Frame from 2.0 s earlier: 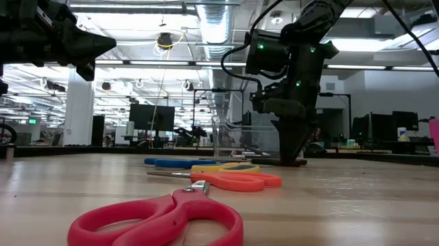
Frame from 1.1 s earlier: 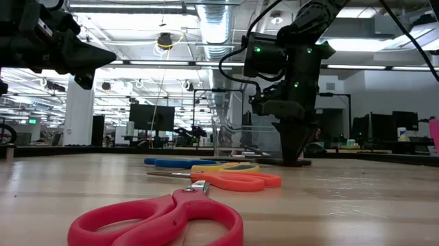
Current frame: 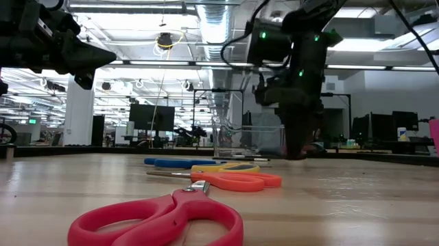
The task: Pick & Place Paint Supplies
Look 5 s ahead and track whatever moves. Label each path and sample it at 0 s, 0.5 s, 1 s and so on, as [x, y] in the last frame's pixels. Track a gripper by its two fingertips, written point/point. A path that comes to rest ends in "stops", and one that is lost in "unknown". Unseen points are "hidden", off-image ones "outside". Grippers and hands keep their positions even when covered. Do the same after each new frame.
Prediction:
black and red scissors: [279, 152] [282, 158] [283, 163] [283, 163] [290, 163] [298, 163] [294, 162] [287, 161] [287, 162] [287, 162] [282, 162]
robot's right gripper: [289, 155]/[289, 155] [285, 122]/[285, 122] [298, 158]/[303, 157] [299, 160]/[301, 158] [303, 168]/[304, 166] [316, 168]/[316, 168] [311, 165]/[311, 165] [304, 138]/[304, 138] [296, 135]/[300, 134] [289, 139]/[299, 139] [294, 163]/[308, 160]

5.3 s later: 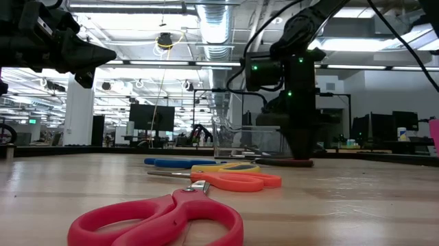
black and red scissors: [278, 163] [280, 156] [280, 114] [302, 147] [311, 169] [311, 169] [310, 169] [309, 169] [309, 169] [297, 169] [291, 169]
robot's right gripper: [299, 164]/[303, 163] [305, 159]/[306, 159] [298, 125]/[298, 125] [307, 90]/[307, 90] [319, 106]/[319, 106] [289, 110]/[297, 114] [283, 160]/[296, 160] [274, 151]/[287, 155] [313, 144]/[324, 147] [305, 163]/[315, 166] [314, 177]/[324, 177]

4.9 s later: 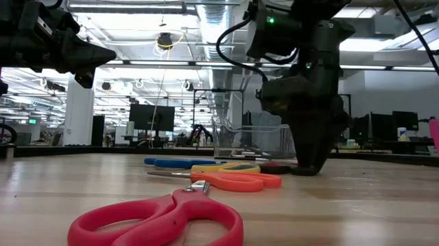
black and red scissors: [281, 169] [319, 171] [339, 173] [334, 158] [328, 106] [376, 61] [431, 52] hidden hidden hidden hidden
blue scissors: [188, 163] [187, 163] [183, 163] [178, 163] stops
yellow scissors: [224, 168] [224, 168] [213, 169] [204, 170] stops
orange scissors: [227, 180] [227, 180] [230, 183] [234, 190] stops
red scissors: [164, 219] [164, 219] [171, 219] [198, 220] stops
robot's right gripper: [304, 173]/[314, 174] [364, 182]/[371, 179] [375, 183]/[376, 183] [357, 163]/[358, 163] [344, 118]/[344, 119] [415, 77]/[415, 78] outside outside outside outside outside

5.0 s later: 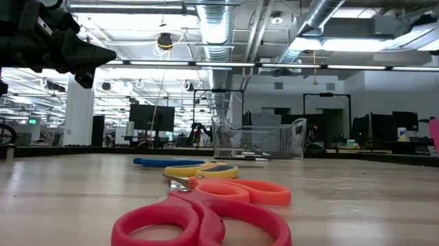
robot's right gripper: outside outside outside outside outside outside outside outside [374, 46]/[380, 59] [244, 66]/[260, 85] [164, 109]/[175, 114]

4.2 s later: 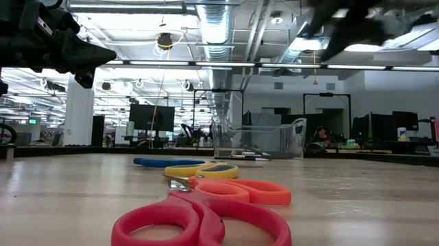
blue scissors: [178, 163] [178, 163] [178, 163] [178, 163] [178, 163] [181, 162] [187, 160] [176, 163] [177, 164] [177, 164] [181, 164]
yellow scissors: [204, 170] [204, 170] [204, 170] [204, 170] [204, 170] [207, 170] [220, 171] [225, 172] stops
robot's right gripper: [305, 44]/[318, 63] [205, 75]/[217, 91] [135, 119]/[147, 121] [144, 142]/[153, 139] [148, 165]/[156, 160] [165, 174]/[166, 173] [168, 165]/[168, 165] [179, 82]/[179, 82] [177, 94]/[181, 96] [143, 142]/[151, 139] [158, 151]/[165, 148]

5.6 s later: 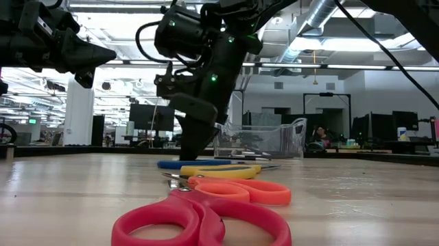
blue scissors: [202, 164] [216, 164] [213, 163] [211, 162] [209, 162] [209, 162] [214, 162] [222, 158] [227, 148] [236, 138] [241, 133]
robot's right gripper: [186, 164]/[191, 161] [198, 165]/[199, 165] [190, 158]/[190, 158] [190, 132]/[190, 132] [196, 79]/[196, 79] [193, 141]/[194, 139] [198, 172]/[199, 170] [206, 168]/[206, 168] [210, 149]/[210, 149] [214, 145]/[214, 145] [223, 98]/[223, 98]

